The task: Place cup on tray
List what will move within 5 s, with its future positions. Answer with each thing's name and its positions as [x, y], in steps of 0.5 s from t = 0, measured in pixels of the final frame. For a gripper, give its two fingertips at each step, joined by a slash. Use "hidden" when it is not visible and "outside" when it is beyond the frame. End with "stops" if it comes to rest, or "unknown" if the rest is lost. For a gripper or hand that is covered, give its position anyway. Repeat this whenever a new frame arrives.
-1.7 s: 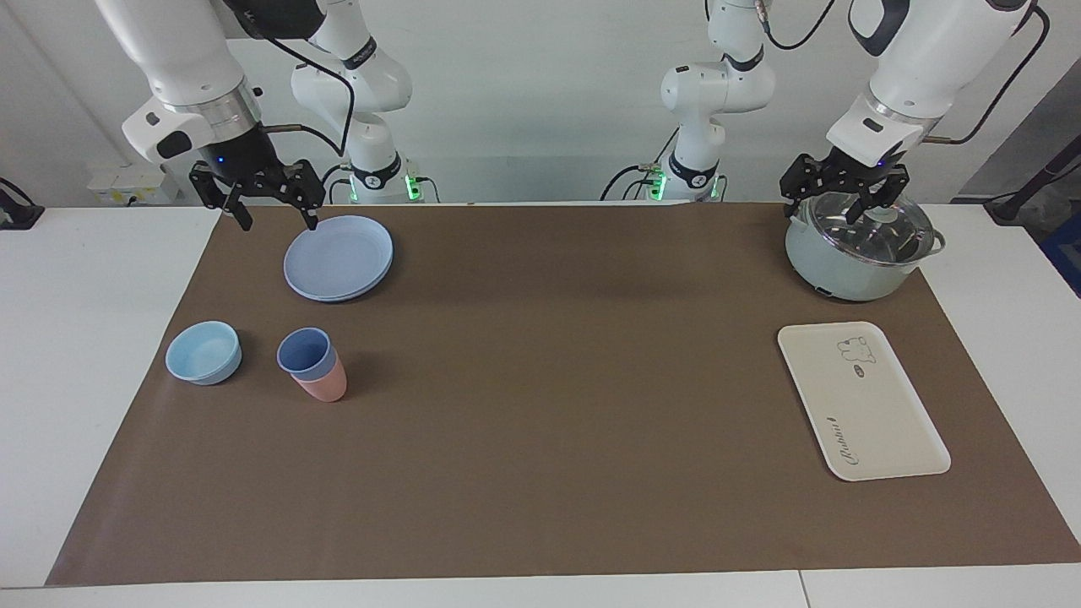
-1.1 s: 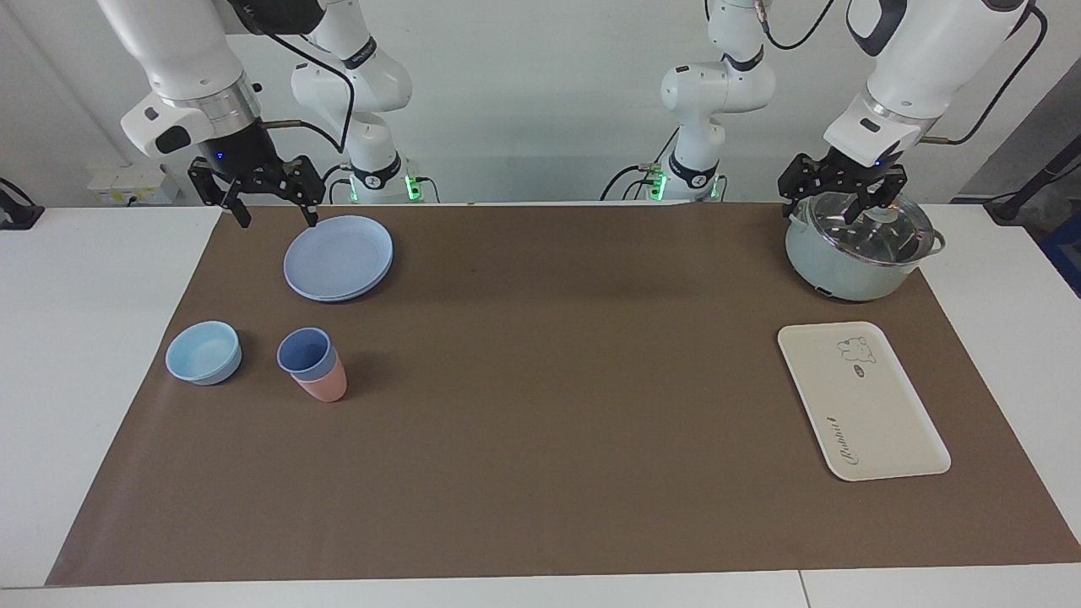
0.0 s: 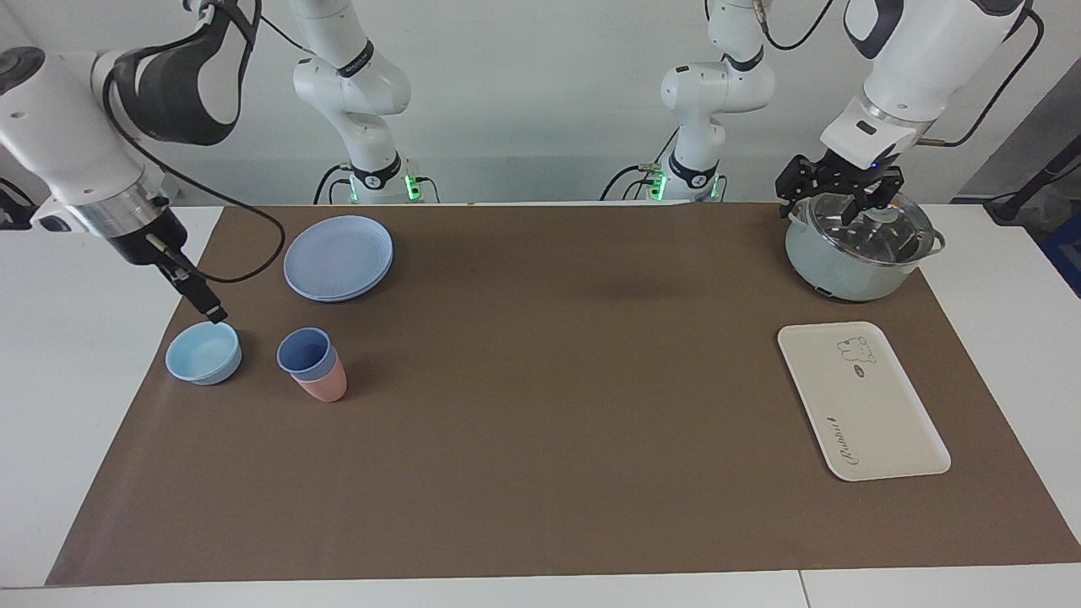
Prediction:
blue cup: [311, 361] [311, 361] [311, 361] [311, 361] [311, 361] [332, 352] [386, 322] [451, 289] [505, 274] [529, 267] [527, 268]
pink cup: [318, 370] [318, 370] [318, 370] [318, 370] [318, 370] [336, 362] [387, 336] [448, 306] [500, 294] [522, 288] [519, 290]
robot's left gripper: [784, 215]/[841, 222] [783, 215]/[840, 222] [782, 216]/[840, 222] [781, 216]/[839, 223] [782, 216]/[839, 223] [781, 217]/[838, 224] [779, 218]/[836, 225] [681, 226]/[734, 222] [577, 214]/[619, 214] [563, 241]/[593, 241] [551, 251]/[579, 252]
robot's right gripper: [198, 288]/[223, 315] [213, 340]/[220, 373] [243, 363]/[243, 399] [286, 372]/[285, 411] [309, 364]/[309, 402] [342, 356]/[341, 392] [396, 329]/[400, 362] [460, 294]/[463, 329] [525, 286]/[525, 323] stops

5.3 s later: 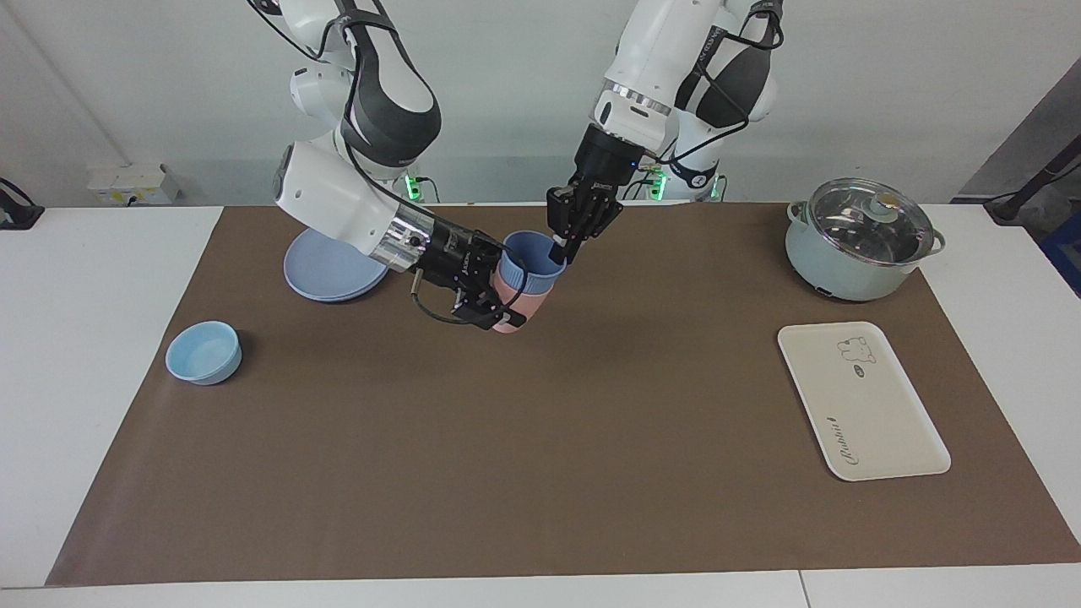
blue cup: [527, 270] [535, 263] [553, 240] [610, 209] [759, 269] [837, 317] [858, 349] [864, 367] stops
pink cup: [517, 292] [510, 296] [500, 299] [446, 310] [357, 334] [322, 350] [321, 361] [325, 367] [326, 368] [320, 369] [318, 370]
robot's left gripper: [554, 259]/[562, 260] [551, 262]/[553, 262] [569, 227]/[571, 227] [673, 177]/[675, 176] [813, 253]/[815, 252] [892, 332]/[894, 332] [889, 358]/[891, 357] [887, 357]/[889, 357] [875, 358]/[899, 354] [856, 298]/[910, 299] [767, 249]/[823, 256]
robot's right gripper: [527, 285]/[523, 322] [522, 288]/[517, 325] [515, 287]/[509, 325] [439, 310]/[418, 353] [371, 326]/[349, 366] [346, 352]/[330, 388] [348, 357]/[332, 392] [351, 357]/[335, 390] [349, 354]/[332, 389] [341, 351]/[321, 389] [324, 353]/[305, 389]

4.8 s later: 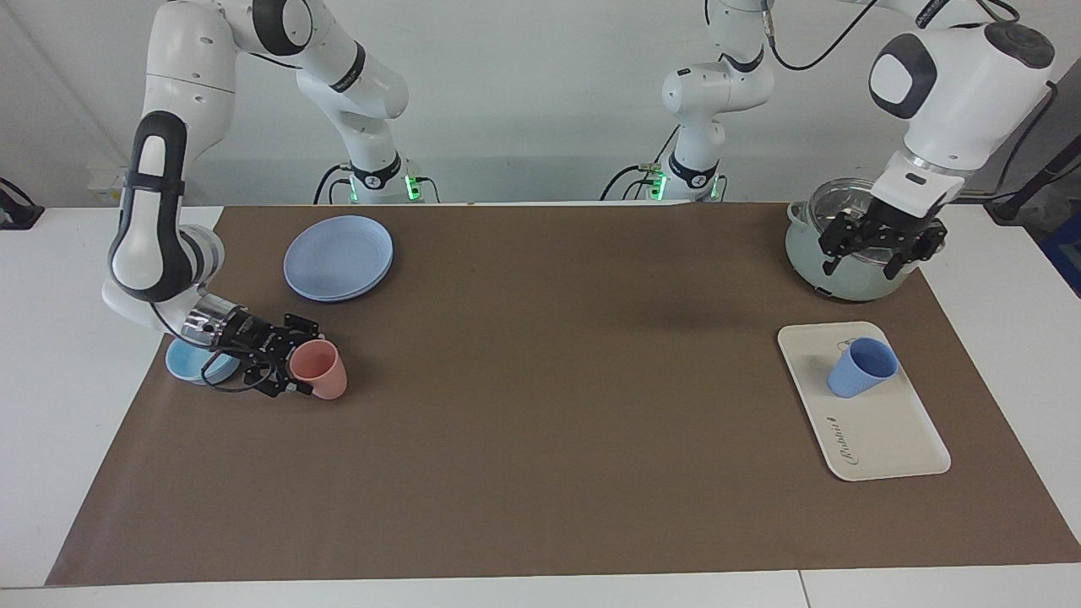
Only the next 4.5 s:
robot's left gripper: [797, 257]/[854, 263] [771, 227]/[829, 233] [783, 218]/[841, 223] stops
robot's right gripper: [330, 355]/[310, 392] [302, 345]/[286, 379] [295, 318]/[306, 346] [327, 296]/[362, 315] [323, 257]/[376, 265] [270, 231]/[331, 239] [253, 201]/[314, 210] [259, 200]/[318, 206] [257, 201]/[318, 205] [254, 210]/[316, 212]

